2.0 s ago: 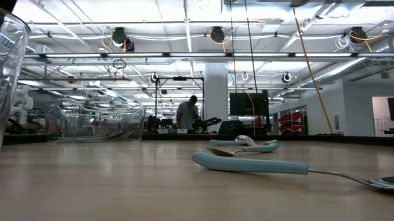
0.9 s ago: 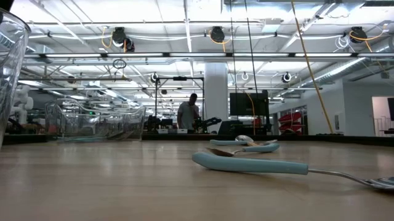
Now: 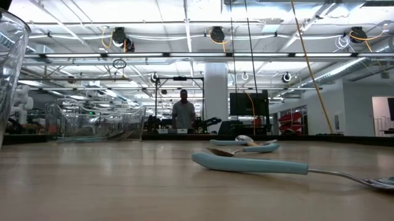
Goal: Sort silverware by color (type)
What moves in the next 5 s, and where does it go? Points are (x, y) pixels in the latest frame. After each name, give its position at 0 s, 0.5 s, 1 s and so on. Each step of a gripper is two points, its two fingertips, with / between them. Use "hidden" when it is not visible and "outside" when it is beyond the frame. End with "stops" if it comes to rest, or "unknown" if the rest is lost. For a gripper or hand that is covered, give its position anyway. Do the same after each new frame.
robot's left gripper: outside outside outside outside outside outside outside outside (294, 6)/outside (300, 1)/outside (282, 25)/outside

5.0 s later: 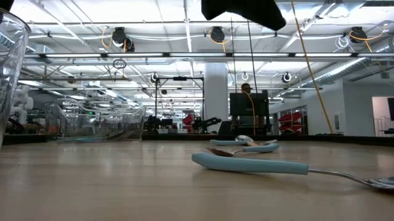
large spoon with light blue handle: (299, 170) (299, 170) (299, 170) (299, 170) (299, 170) (298, 170) (294, 153) (278, 119) (264, 90) (288, 59) (313, 28)
robot's left gripper: (282, 25)/outside (271, 34)/outside (290, 106)/(322, 88) (279, 153)/(287, 163) (275, 168)/(276, 184) (276, 173)/(276, 177) (274, 172)/(275, 173) (272, 113)/(274, 113) (252, 103)/(254, 103) (259, 89)/(262, 88) (297, 40)/(300, 38)

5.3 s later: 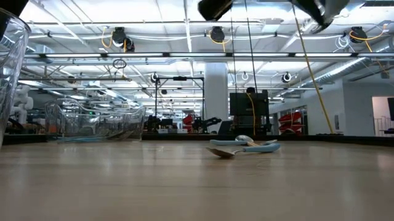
robot's left gripper: (326, 17)/(329, 15) outside outside outside outside outside outside outside outside outside outside
robot's right gripper: outside outside outside outside outside/(350, 2) outside/(333, 9) (335, 2)/(334, 5) outside outside outside outside

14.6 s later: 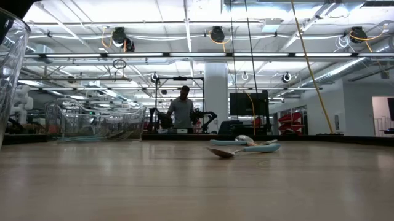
robot's left gripper: outside outside outside outside outside outside (356, 6)/outside (272, 78)/(296, 67) (234, 132)/(257, 130) (230, 140)/(248, 141) (232, 147)/(250, 148)

